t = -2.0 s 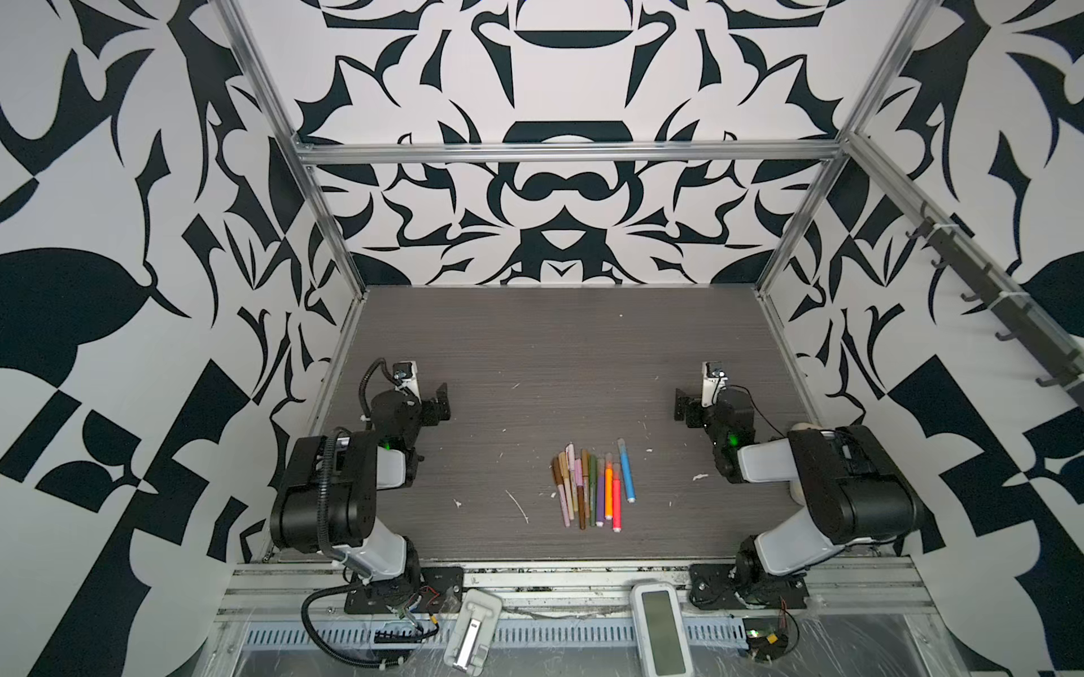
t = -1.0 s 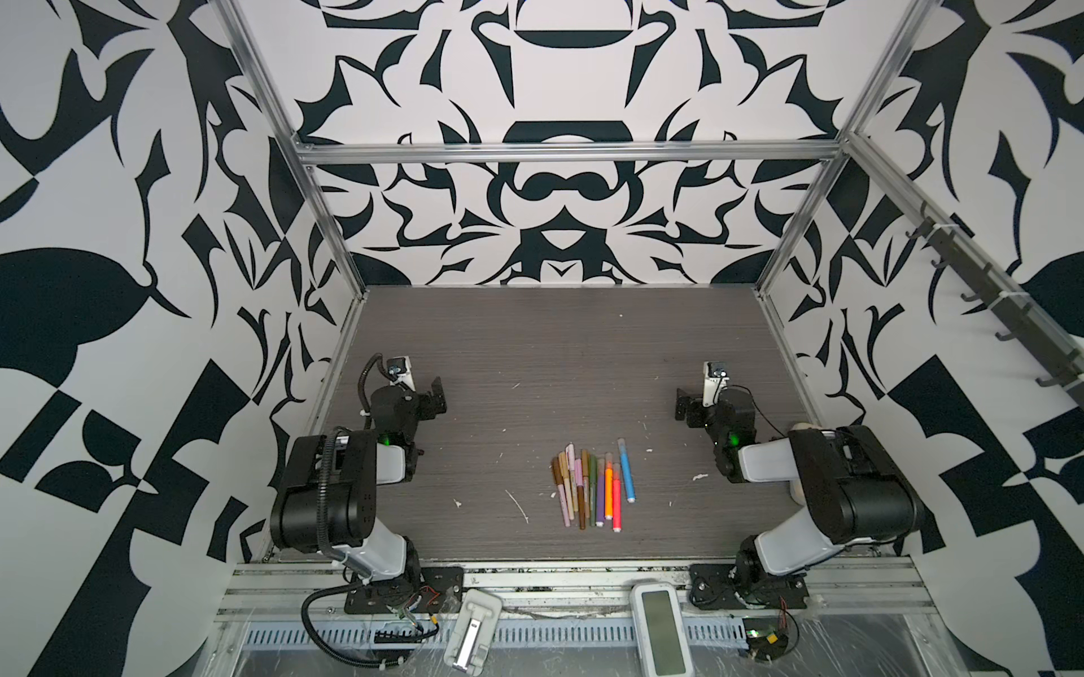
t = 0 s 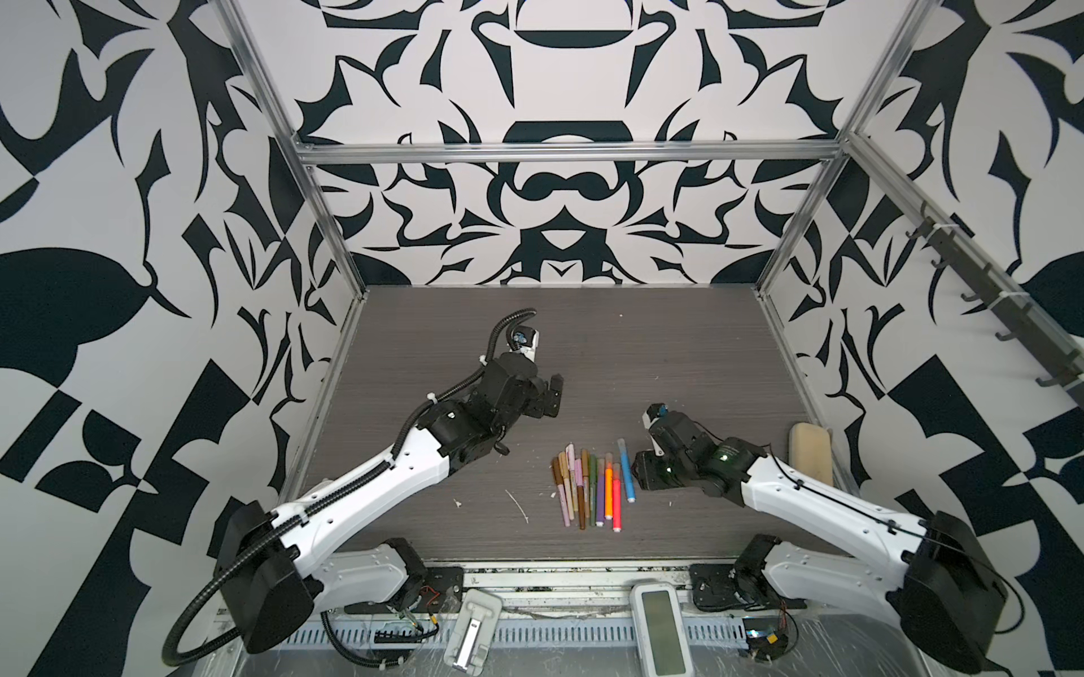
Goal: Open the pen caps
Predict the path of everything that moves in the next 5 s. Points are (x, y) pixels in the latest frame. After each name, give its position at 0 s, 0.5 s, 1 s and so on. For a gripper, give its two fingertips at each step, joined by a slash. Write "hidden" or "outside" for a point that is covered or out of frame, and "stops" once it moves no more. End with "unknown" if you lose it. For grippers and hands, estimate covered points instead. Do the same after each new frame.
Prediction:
blue marker: (627, 474) (627, 474) (627, 474) hidden (608, 445) (602, 451) (603, 452) (603, 449) (601, 450) (600, 450) (593, 445)
translucent blue cap: (622, 447) (622, 447) (622, 447) hidden (598, 413) (589, 420) (587, 422) (589, 420) (588, 420) stops
robot's left gripper: (512, 366)/(558, 377) (517, 381)/(561, 381) (529, 394)/(571, 391) (542, 406)/(581, 404) (582, 420)/(603, 412) (595, 418)/(607, 411) (588, 422)/(609, 411) (587, 425)/(602, 418) (594, 422)/(602, 418) (598, 419)/(603, 416) (590, 412)/(595, 409)
robot's right gripper: (632, 471)/(653, 468) (625, 482)/(644, 480) (627, 485)/(640, 483) (639, 483)/(644, 483) (608, 462)/(613, 461) (603, 466)/(607, 466) (610, 465)/(614, 465) (607, 459)/(611, 458) (602, 459)/(606, 458) (595, 457)/(606, 456) (586, 451)/(589, 451)

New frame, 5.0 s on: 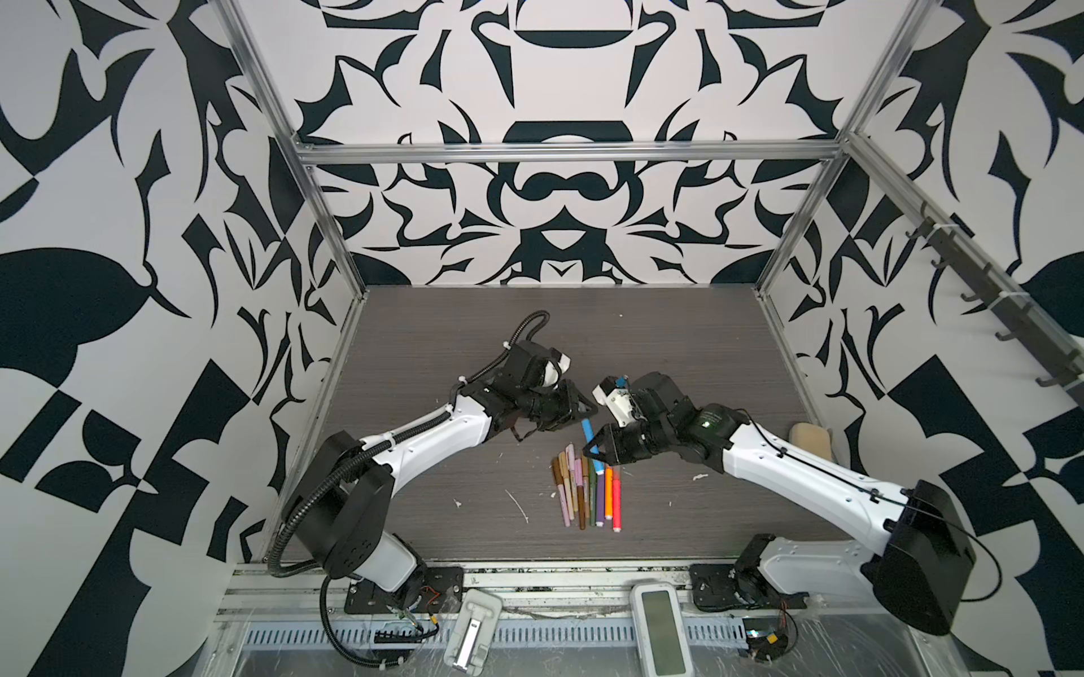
blue marker: (593, 445) (610, 420) (628, 394) (635, 386) stops
translucent blue cap: (583, 413) (563, 402) (543, 392) (535, 389) (535, 390) (535, 391) (535, 391) (535, 391) (535, 391) (535, 391) hidden
robot's left gripper: (590, 412)/(595, 409) (542, 336)/(547, 333) (535, 385)/(541, 385) (533, 388)/(539, 388) (531, 389)/(541, 388) (529, 392)/(539, 391) (516, 365)/(538, 362) (524, 369)/(544, 364) (522, 368)/(541, 362) (524, 372)/(544, 366) (553, 387)/(570, 379)
robot's right gripper: (586, 451)/(589, 451) (618, 474)/(623, 474) (629, 388)/(634, 388) (632, 394)/(637, 394) (628, 394)/(639, 393) (628, 394)/(647, 393) (617, 452)/(631, 448) (612, 514)/(626, 510) (617, 519)/(630, 517) (628, 512)/(635, 511) (627, 479)/(633, 478)

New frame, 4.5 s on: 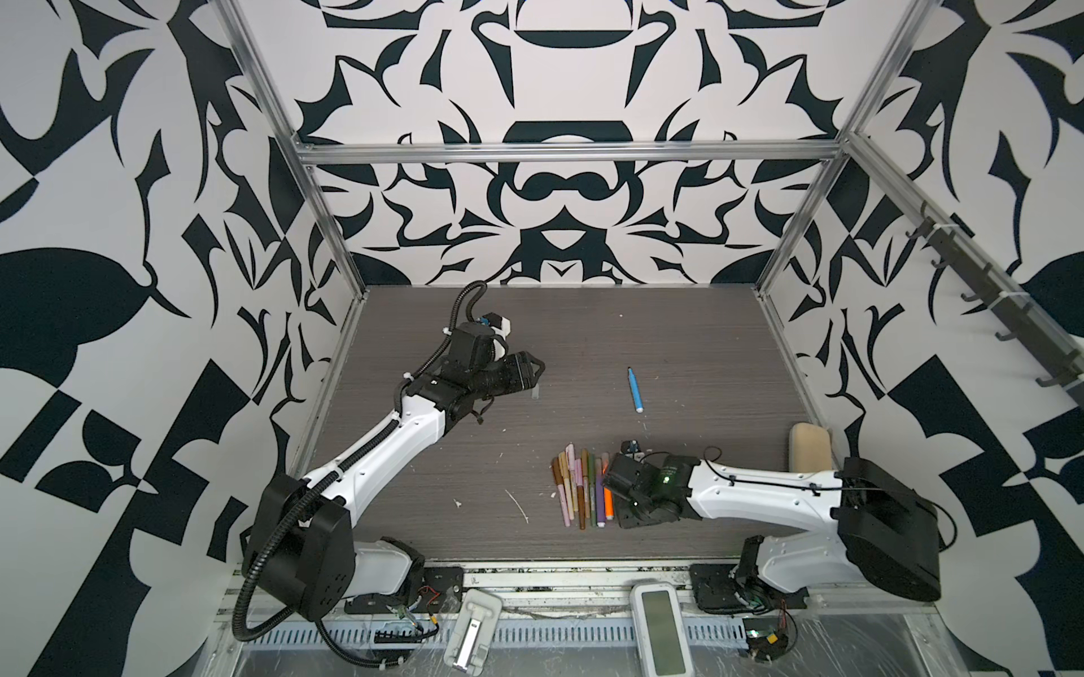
hot pink marker: hidden hidden (605, 450) (605, 447) (608, 445) (608, 436) (605, 418) (622, 465) stops
translucent pink cap: hidden hidden (593, 418) (593, 415) (598, 413) (599, 404) (596, 384) (544, 338) hidden (522, 389) (525, 395)
robot's left gripper: (524, 372)/(544, 366) (553, 387)/(570, 379) (585, 411)/(602, 400) (598, 414)/(609, 406) (606, 412)/(609, 410) (607, 412)/(611, 410) (600, 382)/(604, 380) (546, 334)/(550, 332) (517, 383)/(521, 383) (518, 389)/(523, 388) (523, 391)/(528, 390)
robot's right gripper: (628, 512)/(635, 511) (627, 479)/(633, 478) (605, 466)/(610, 465) (604, 462)/(609, 462) (604, 459)/(617, 457) (604, 448)/(615, 447) (598, 427)/(602, 426) (615, 472)/(620, 472) stops

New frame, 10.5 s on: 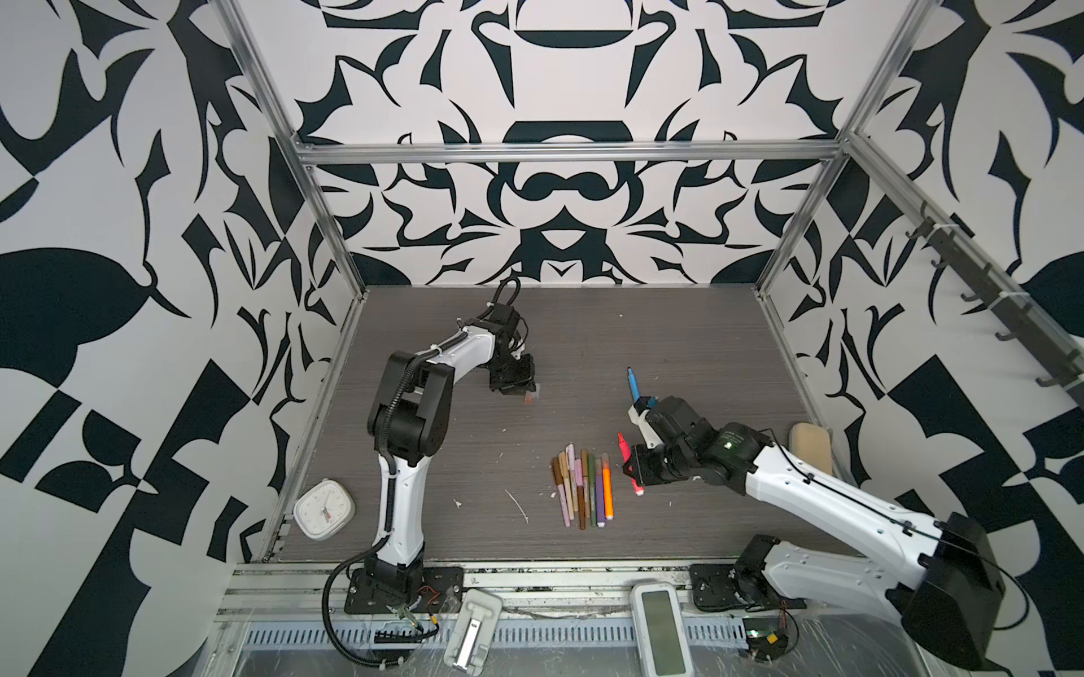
hot pink marker: (630, 464) (661, 393) (656, 386) (650, 379) (646, 385) stops
robot's left gripper: (525, 392)/(535, 389) (502, 337)/(539, 332) (481, 317)/(522, 317) (461, 307)/(506, 308) (459, 312)/(504, 312) (460, 312)/(505, 313) (462, 311)/(506, 312) (462, 312)/(506, 311) (462, 340)/(503, 329) (466, 365)/(505, 347) (463, 363)/(502, 345)
robot's right gripper: (625, 468)/(630, 468) (662, 395)/(666, 396) (649, 384)/(653, 385) (644, 383)/(648, 384) (640, 386)/(651, 389) (635, 382)/(645, 386) (632, 385)/(642, 390) (640, 379)/(656, 385) (597, 470)/(614, 465) (604, 500)/(617, 497) (607, 505)/(619, 502)

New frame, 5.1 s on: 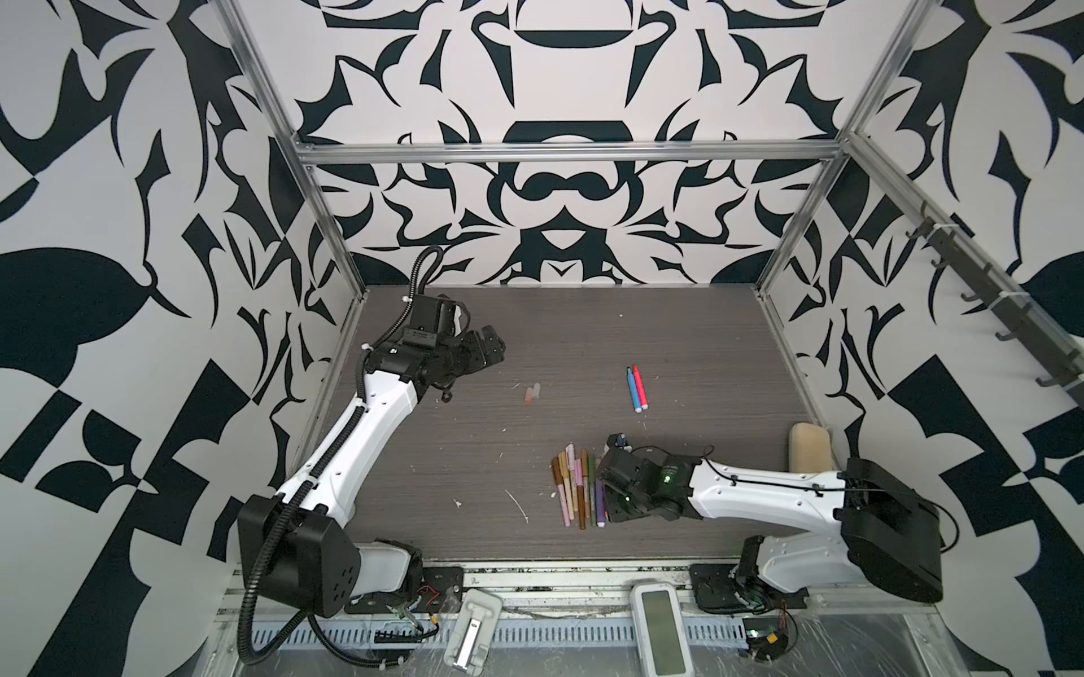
orange marker: hidden hidden hidden (615, 435) (589, 419) (572, 410) (572, 410) (572, 410) (576, 410) (578, 425) (582, 450)
translucent orange cap: hidden hidden hidden (607, 404) (577, 388) (561, 379) (561, 379) (562, 377) (566, 379) (550, 358) (525, 323)
robot's left gripper: (465, 363)/(504, 346) (472, 359)/(508, 345) (484, 357)/(518, 345) (499, 361)/(529, 350) (537, 372)/(555, 358) (556, 378)/(570, 367) (561, 377)/(568, 372) (567, 378)/(570, 376) (572, 381)/(576, 378) (570, 377)/(573, 375) (520, 314)/(522, 310)
robot's right gripper: (607, 505)/(619, 502) (618, 505)/(628, 504) (628, 494)/(634, 493) (617, 451)/(623, 450) (581, 429)/(586, 427) (573, 425)/(578, 424) (572, 426)/(577, 424) (571, 424)/(576, 422) (567, 422)/(580, 419) (566, 416)/(570, 415) (571, 474)/(576, 473)

